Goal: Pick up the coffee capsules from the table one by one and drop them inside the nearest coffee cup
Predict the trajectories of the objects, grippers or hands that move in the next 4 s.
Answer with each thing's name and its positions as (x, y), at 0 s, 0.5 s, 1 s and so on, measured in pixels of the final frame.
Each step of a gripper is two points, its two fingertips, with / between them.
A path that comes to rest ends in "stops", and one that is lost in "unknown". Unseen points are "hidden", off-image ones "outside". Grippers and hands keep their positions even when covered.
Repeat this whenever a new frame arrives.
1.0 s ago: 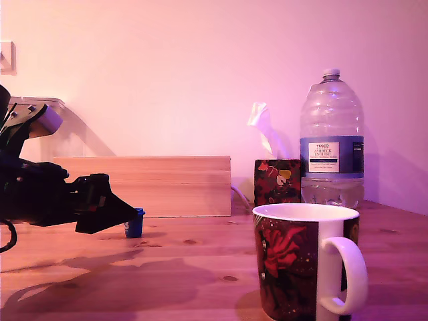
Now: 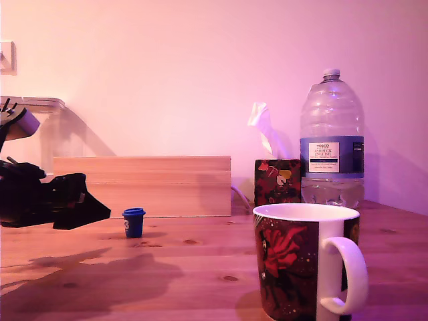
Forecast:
blue coffee capsule: (133, 222) (133, 222) (133, 222) (133, 222) (133, 222) (133, 222) (131, 200) (128, 172) (125, 144)
black robot gripper: (110, 213)/(109, 211) (108, 215)/(107, 213) (116, 214)/(109, 212) (133, 210)/(113, 208) (145, 218)/(124, 214) (149, 228)/(129, 223) (145, 207)/(129, 202) (140, 178)/(127, 174) (134, 150)/(126, 146)

